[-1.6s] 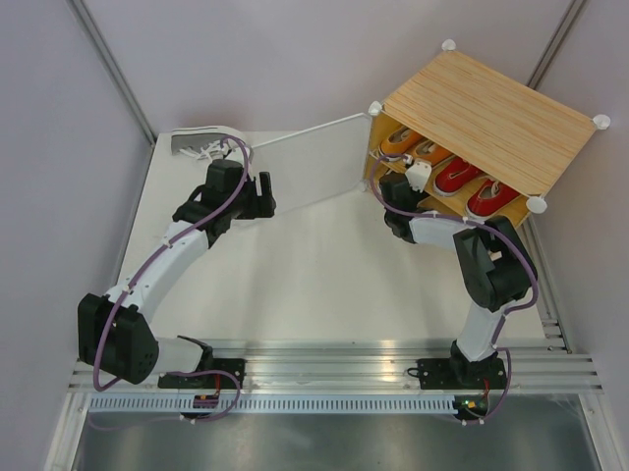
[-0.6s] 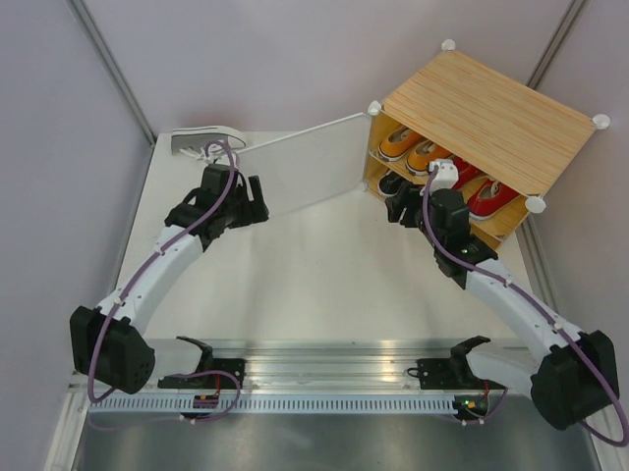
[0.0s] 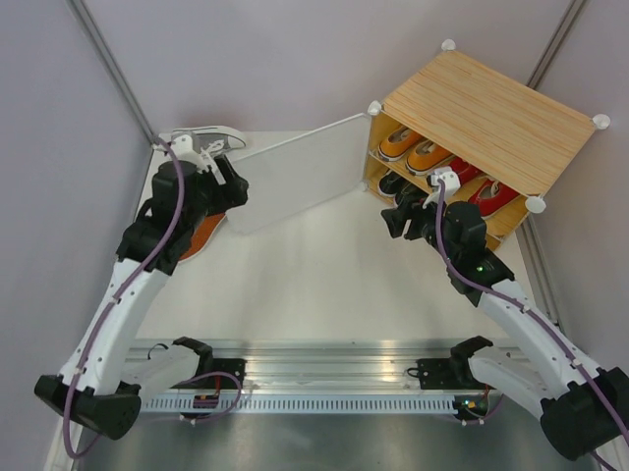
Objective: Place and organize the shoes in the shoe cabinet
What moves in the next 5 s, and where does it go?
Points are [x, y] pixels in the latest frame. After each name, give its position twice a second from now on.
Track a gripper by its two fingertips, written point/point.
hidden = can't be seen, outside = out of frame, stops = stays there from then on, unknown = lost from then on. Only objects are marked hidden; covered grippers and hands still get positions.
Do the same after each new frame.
grey sneaker with white laces: [208, 142] [208, 142] [208, 142] [208, 142] [208, 142] [208, 142] [208, 142] [210, 146] [214, 153] stops
robot's left gripper: [214, 190]/[245, 181] [172, 176]/[204, 161] [148, 191]/[172, 170] [179, 180]/[198, 162] [186, 154]/[202, 137] [194, 161]/[205, 146] [204, 158]/[205, 155] [204, 178]/[204, 178] [200, 175]/[202, 172] [193, 178]/[209, 164] [182, 177]/[204, 166]
robot's right gripper: [383, 211]/[403, 206] [379, 217]/[399, 210] [381, 227]/[400, 218] [375, 241]/[393, 231] [368, 241]/[384, 232] [366, 237]/[383, 229] [367, 238]/[383, 230] [367, 238]/[384, 230] [369, 243]/[385, 235] stops

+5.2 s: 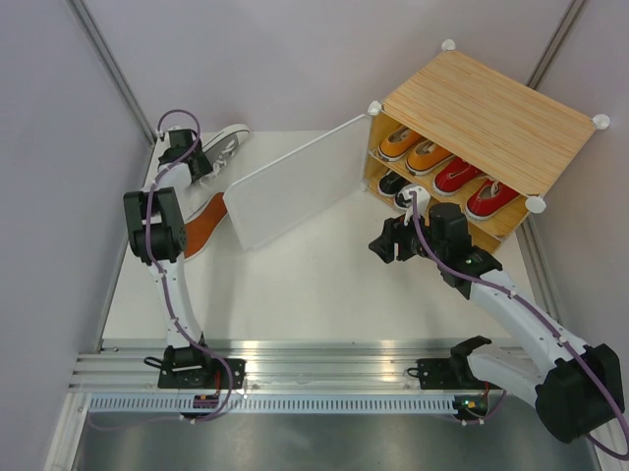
grey sneaker with white laces: [215, 153] [216, 153] [213, 160] [201, 177] [178, 166] [159, 169] [165, 193] [187, 228] [186, 243] [203, 245] [263, 241]
translucent white cabinet door: [300, 181] [300, 181] [301, 182] [301, 182] [301, 182] [301, 182] [301, 182] [300, 181] [295, 173] [291, 162] [292, 166]
robot's left gripper: [184, 181]/[204, 171] [194, 178]/[196, 177] [199, 188]/[199, 188] [204, 200]/[204, 200] [186, 189]/[186, 189] [177, 209]/[177, 209] [155, 237]/[155, 237] [162, 263]/[162, 263] [148, 281]/[148, 281] [180, 278]/[180, 278] [244, 267]/[244, 267]
robot's right gripper: [370, 245]/[386, 237] [370, 245]/[387, 237] [370, 246]/[387, 238] [374, 252]/[390, 243] [374, 256]/[390, 246] [367, 251]/[381, 240] [358, 241]/[371, 231] [316, 198]/[330, 192] [288, 176]/[304, 173] [282, 172]/[298, 170] [305, 172]/[323, 163]

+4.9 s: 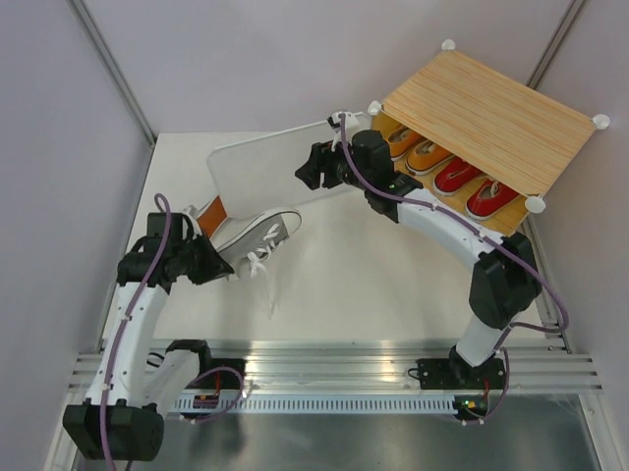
grey sneaker with white laces: [255, 240] [316, 245] [342, 247] [337, 243] [335, 241] [335, 241] [335, 241] [339, 243] [379, 240] [405, 229] [414, 225]
robot's left gripper: [232, 270]/[232, 270] [294, 269]/[294, 269] [322, 274]/[322, 274] [299, 258]/[317, 248] [257, 230]/[278, 220] [245, 218]/[268, 211] [240, 220]/[263, 212] stops
robot's right gripper: [297, 173]/[314, 166] [347, 192]/[368, 183] [362, 246]/[381, 240] [346, 278]/[361, 272] [326, 275]/[342, 269] [304, 255]/[321, 247] [298, 269]/[310, 261] [308, 264]/[308, 264] [349, 265]/[349, 265] [384, 255]/[384, 255] [395, 248]/[395, 248]

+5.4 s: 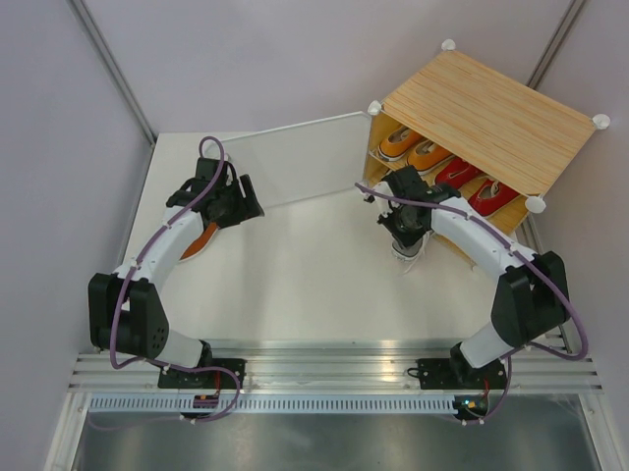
grey sneaker with white laces: [420, 223] [435, 214] [438, 212] stops
robot's right gripper: [403, 245]/[403, 245] [411, 228]/[421, 220] [370, 210]/[380, 200] [362, 210]/[370, 202] [374, 203]/[383, 196] [375, 198]/[385, 191] [379, 192]/[390, 186] [380, 198]/[391, 192] [389, 183]/[399, 180] [397, 186]/[406, 183] [399, 198]/[413, 195]

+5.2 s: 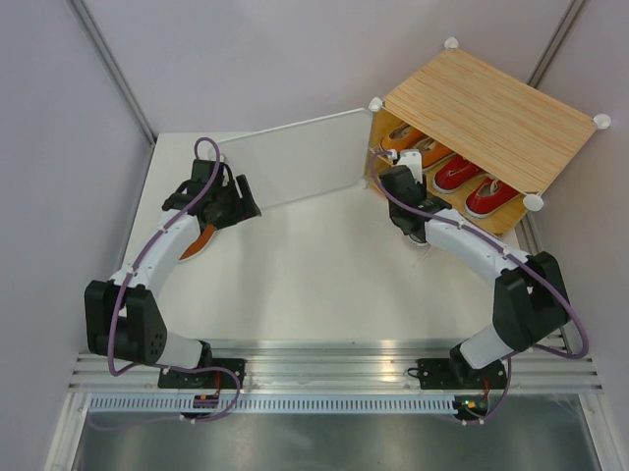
grey sneaker with white laces: [438, 210] [440, 213] [442, 210] [444, 206] [446, 204] [447, 203] [452, 198] [458, 191] stops
robot's right gripper: [403, 205]/[417, 204] [416, 228]/[429, 228] [434, 217]/[434, 217] [424, 212]/[434, 212] [421, 206]/[436, 211] [422, 224]/[435, 233] [428, 223]/[428, 223] [440, 216]/[440, 216] [438, 213]/[438, 213] [426, 204]/[434, 211] [422, 206]/[437, 217]

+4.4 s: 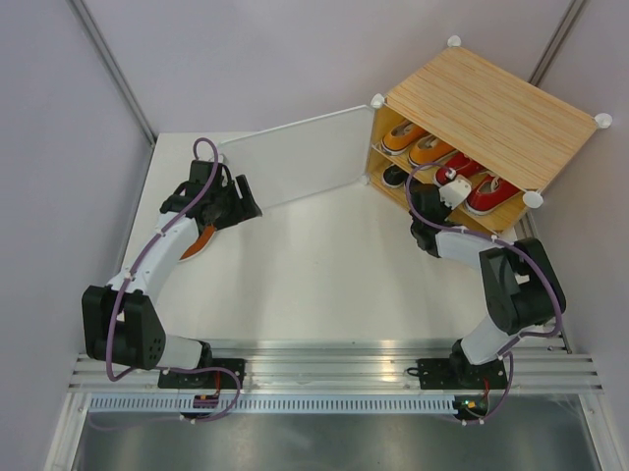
sneaker with brown sole: [200, 229] [200, 229] [200, 229] [200, 229] [200, 229] [200, 229] [202, 231] [209, 248] [212, 250] [206, 244] [193, 216]
translucent white cabinet door: [295, 160] [295, 160] [295, 160] [296, 162] [297, 165] [299, 167] [300, 168] [302, 171] [310, 179] [314, 184] [314, 184]
robot's left gripper: [238, 221]/[260, 213] [238, 220]/[260, 212] [237, 221]/[260, 213] [224, 231]/[246, 219] [198, 243]/[215, 224] [176, 214]/[195, 194] [185, 212]/[205, 196] [210, 233]/[233, 221] [211, 261]/[235, 247] [188, 258]/[210, 237] [176, 214]/[198, 194]
robot's right gripper: [426, 204]/[434, 211] [422, 206]/[437, 217] [399, 223]/[416, 230] [385, 231]/[402, 232] [385, 240]/[402, 240] [379, 244]/[395, 243] stops

